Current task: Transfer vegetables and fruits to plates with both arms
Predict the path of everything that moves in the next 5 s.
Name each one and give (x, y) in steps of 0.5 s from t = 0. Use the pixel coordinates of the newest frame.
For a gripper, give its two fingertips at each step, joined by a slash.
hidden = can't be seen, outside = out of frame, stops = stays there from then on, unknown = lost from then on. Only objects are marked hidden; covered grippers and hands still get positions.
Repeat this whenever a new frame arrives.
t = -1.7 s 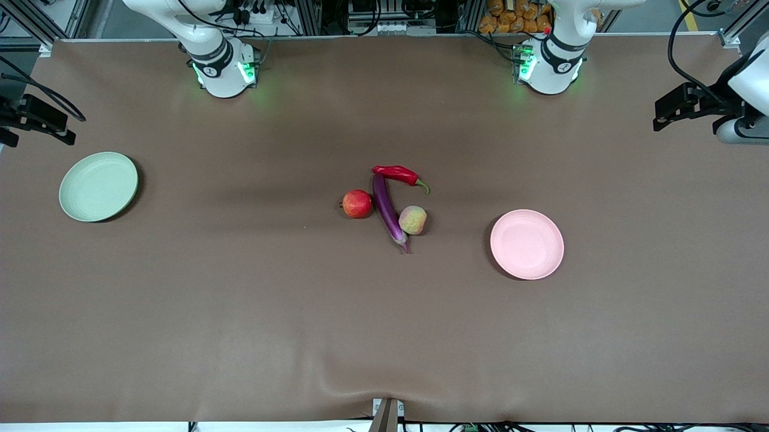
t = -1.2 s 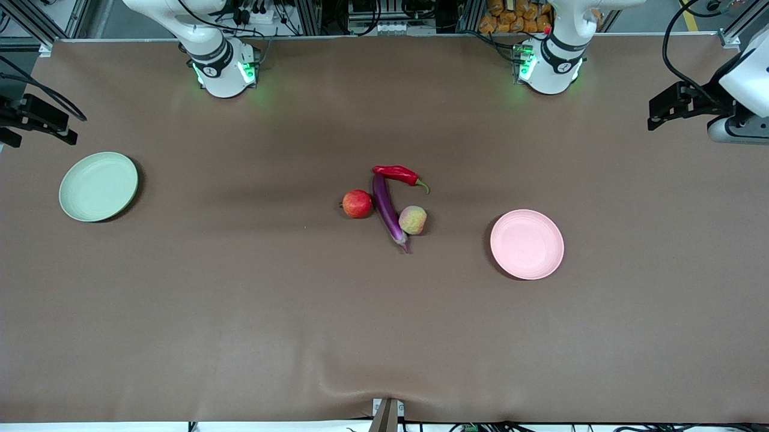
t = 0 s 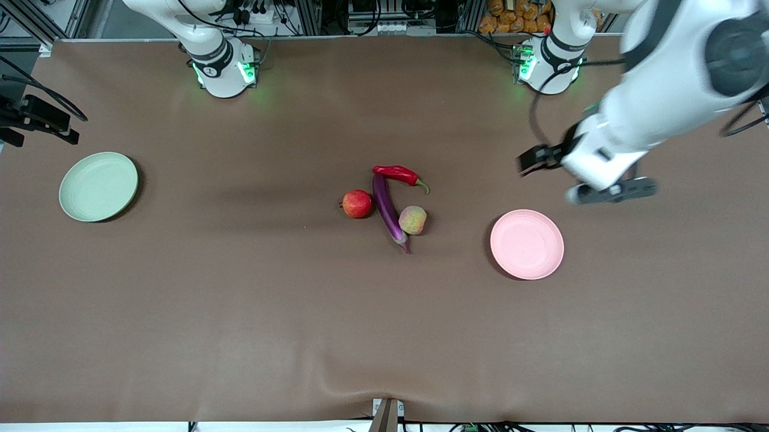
yellow-green peach: (412, 220) (412, 220) (412, 220) hidden hidden (412, 220) (412, 220) (412, 220) (412, 220) (417, 219) (434, 201)
robot's left gripper: (525, 173)/(568, 168) (446, 215)/(484, 202) (396, 258)/(428, 243) (386, 267)/(417, 257) (385, 261)/(417, 254) (373, 260)/(404, 247) (369, 233)/(393, 209) (383, 239)/(400, 212) (377, 216)/(392, 190) (383, 217)/(398, 192) (381, 210)/(387, 199)
robot's right gripper: (25, 142)/(76, 140) (26, 142)/(77, 140) (28, 143)/(78, 140) (35, 137)/(84, 135) (37, 136)/(86, 133) (37, 136)/(86, 134) (36, 136)/(84, 134) (49, 146)/(96, 144) stops

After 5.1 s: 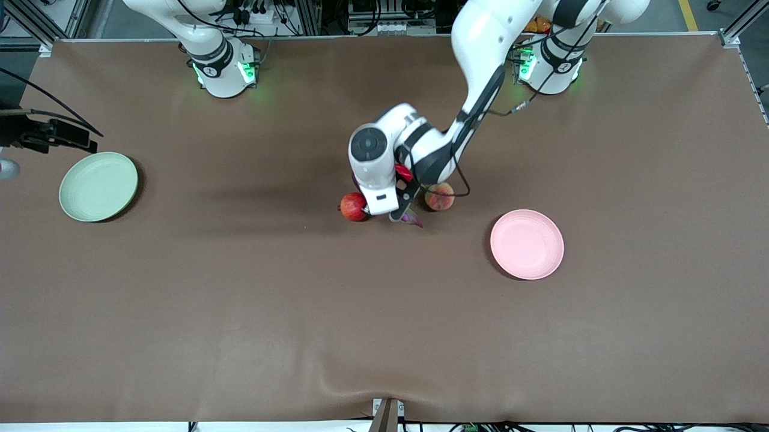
purple eggplant: (388, 194) (421, 199) (477, 213) (527, 230) (538, 237) (534, 241) stops
red pomegranate: (354, 206) (358, 205) (358, 204) (357, 204) (357, 204) (357, 204) (355, 205) hidden hidden (172, 178) (117, 177)
yellow-green peach: (439, 197) hidden (433, 172) stops
robot's left gripper: (378, 208)/(385, 197) (393, 193)/(400, 182) (466, 222)/(476, 212) (524, 238)/(534, 229) (528, 245)/(537, 237) (526, 245)/(537, 235) (519, 254)/(544, 233) (515, 249)/(542, 226) (491, 253)/(512, 225) (424, 220)/(442, 192) (383, 177)/(398, 151)
robot's right gripper: (50, 148)/(94, 148) (76, 143)/(119, 142) (163, 126)/(202, 138) (245, 146)/(280, 162) (323, 158)/(349, 181) (339, 192)/(355, 218) (348, 190)/(362, 216) (348, 188)/(360, 210) (290, 175)/(308, 197) (174, 168)/(202, 185) (98, 169)/(128, 177)

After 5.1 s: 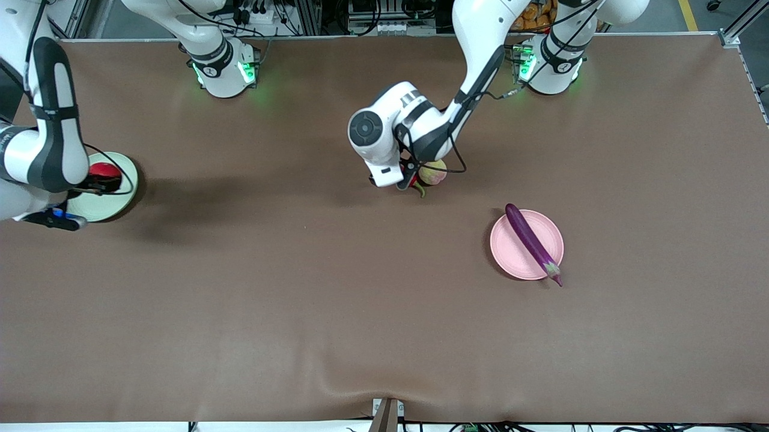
red pomegranate: (103, 176) (93, 178) (82, 180) (93, 163) (103, 165) (103, 163) hidden hidden (107, 167) stops
red chili pepper: (398, 174) (398, 175) (398, 176) (397, 177) (387, 179) (424, 196) (482, 221) (540, 236) (586, 242) (606, 241) (604, 243)
robot's left gripper: (385, 178)/(399, 151) (388, 193)/(400, 165) (392, 189)/(403, 162) (395, 181)/(400, 169) (379, 182)/(384, 172) (425, 199)/(431, 187) (490, 230)/(497, 219) (543, 246)/(552, 236) (594, 251)/(604, 242) (612, 248)/(622, 239) (611, 248)/(621, 239)
robot's right gripper: (87, 172)/(117, 178) (55, 181)/(84, 180) (54, 183)/(86, 180) (57, 174)/(87, 172) (88, 161)/(116, 166) (131, 154)/(155, 167) (194, 153)/(221, 171) (266, 161)/(292, 185) (330, 167)/(352, 194) (373, 160)/(392, 187) (405, 159)/(421, 184)

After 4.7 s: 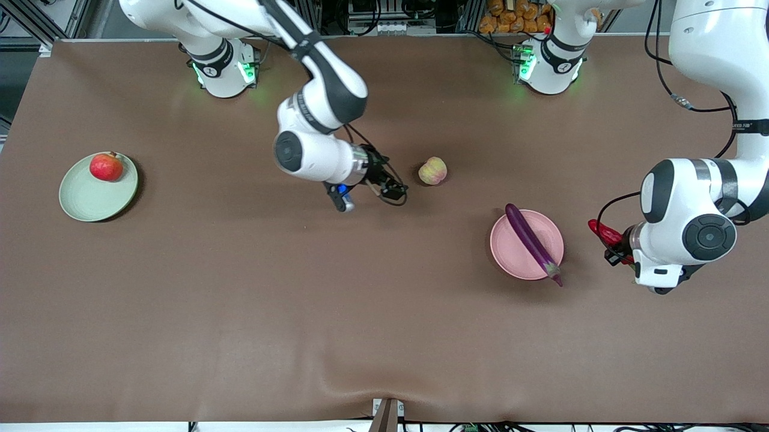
red chili pepper: (610, 240) (600, 246) (589, 251) (585, 264) (569, 273) (551, 266) (534, 256) (518, 246) stops
yellow-green peach: (433, 170) (433, 170) (433, 170) (433, 171) (434, 174) (365, 182) (283, 191) (203, 199) (155, 204) (107, 208) (87, 207)
robot's left gripper: (613, 248)/(624, 239) (610, 250)/(621, 241) (588, 257)/(599, 249) (583, 269)/(593, 260) (572, 280)/(581, 270) (532, 278)/(541, 269) (512, 261)/(522, 253) (520, 249)/(530, 242) (518, 255)/(529, 247) (509, 268)/(536, 249) (537, 282)/(568, 258)
robot's right gripper: (387, 162)/(405, 188) (414, 155)/(429, 179) (420, 159)/(435, 183) (424, 161)/(438, 184) (430, 169)/(443, 186) (416, 174)/(429, 193) (318, 184)/(337, 205) (190, 192)/(213, 207) (79, 191)/(105, 195) (46, 206)/(71, 201) (84, 212)/(107, 206)

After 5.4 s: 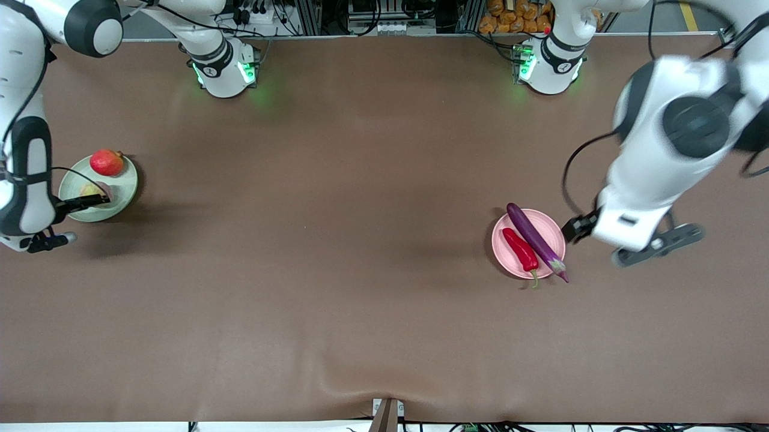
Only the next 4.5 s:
robot's left gripper: (575, 239)/(618, 223) (610, 177)/(661, 170) (635, 137)/(690, 137) (642, 126)/(697, 128) (631, 147)/(683, 149) (639, 150)/(691, 150) stops
robot's right gripper: (80, 206)/(105, 199) (69, 195)/(91, 183) (110, 202)/(139, 193) (103, 176)/(141, 177) (89, 141)/(131, 144) (41, 132)/(88, 135) (43, 136)/(97, 138) (41, 132)/(95, 135) stops

